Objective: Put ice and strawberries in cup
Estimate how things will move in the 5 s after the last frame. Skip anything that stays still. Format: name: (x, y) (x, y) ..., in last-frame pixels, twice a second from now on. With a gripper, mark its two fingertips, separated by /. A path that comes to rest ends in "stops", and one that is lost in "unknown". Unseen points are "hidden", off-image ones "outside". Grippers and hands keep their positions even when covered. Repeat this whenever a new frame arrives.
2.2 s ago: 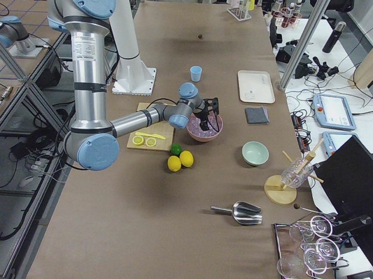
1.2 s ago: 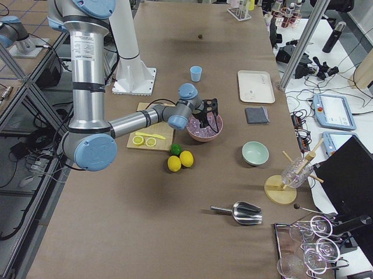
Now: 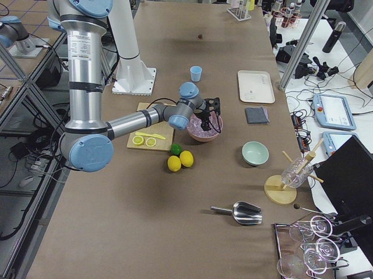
clear ice cube: (210, 128) (210, 128) (210, 128) (210, 128) (210, 127) (214, 121) (219, 115) (225, 96) (218, 82) (209, 68) (201, 63)
right gripper: (206, 130)/(209, 129) (208, 129)/(211, 128) (209, 129)/(212, 128) (209, 128)/(212, 127) (209, 128)/(212, 127) (213, 122)/(216, 121) (217, 115)/(221, 114) (223, 97)/(227, 96) (216, 82)/(219, 81) (207, 68)/(210, 66) (199, 63)/(203, 61)

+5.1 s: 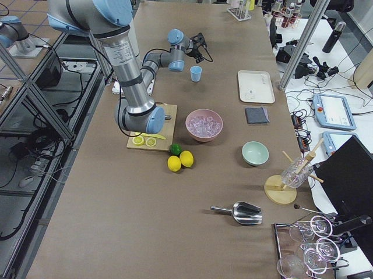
right gripper: (198, 63)/(202, 60) (197, 66)/(200, 64) (195, 69)/(199, 67) (194, 72)/(198, 70) (204, 71)/(207, 68) (219, 80)/(222, 78) (238, 95)/(240, 94) (249, 114)/(251, 112) (249, 137)/(251, 135) (249, 160)/(250, 157) (246, 162)/(248, 160)
left gripper: outside outside outside outside outside outside outside outside outside (218, 20)/(221, 17) (212, 25)/(216, 22)

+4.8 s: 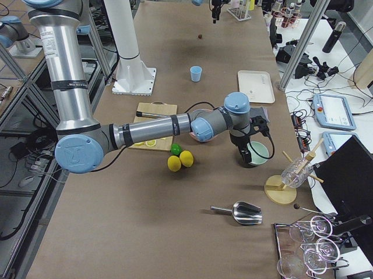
red strawberry: (200, 37) (200, 37) (200, 37) (200, 37) (200, 37) (200, 36) (204, 36) (210, 35) (213, 38) (208, 50) (203, 55)
right gripper: (247, 163)/(248, 160) (245, 162)/(247, 159) (244, 161)/(245, 159) (243, 161)/(244, 158) (242, 161)/(243, 159) (242, 161)/(243, 159) (242, 161)/(243, 159) (242, 162)/(243, 159) (241, 164)/(242, 161) (239, 168)/(239, 165) (240, 169)/(240, 167)
left gripper: (214, 23)/(218, 20) (208, 29)/(212, 25) (202, 34)/(206, 30) (199, 37)/(203, 33) (199, 38)/(202, 35) (199, 37)/(201, 36) (203, 37)/(205, 35) (209, 36)/(212, 35) (211, 39)/(215, 38) (206, 51)/(210, 50) (202, 56)/(206, 56)

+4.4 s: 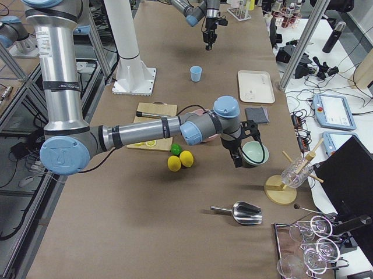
red strawberry: (209, 48) (204, 54) (200, 60) (197, 65) hidden hidden hidden hidden hidden hidden hidden
left gripper: (207, 49)/(210, 49) (203, 55)/(206, 55) (198, 61)/(202, 61) (196, 64)/(201, 64) (198, 59)/(205, 59) (203, 51)/(212, 51) (214, 37)/(222, 35) (225, 22)/(232, 20) outside outside outside

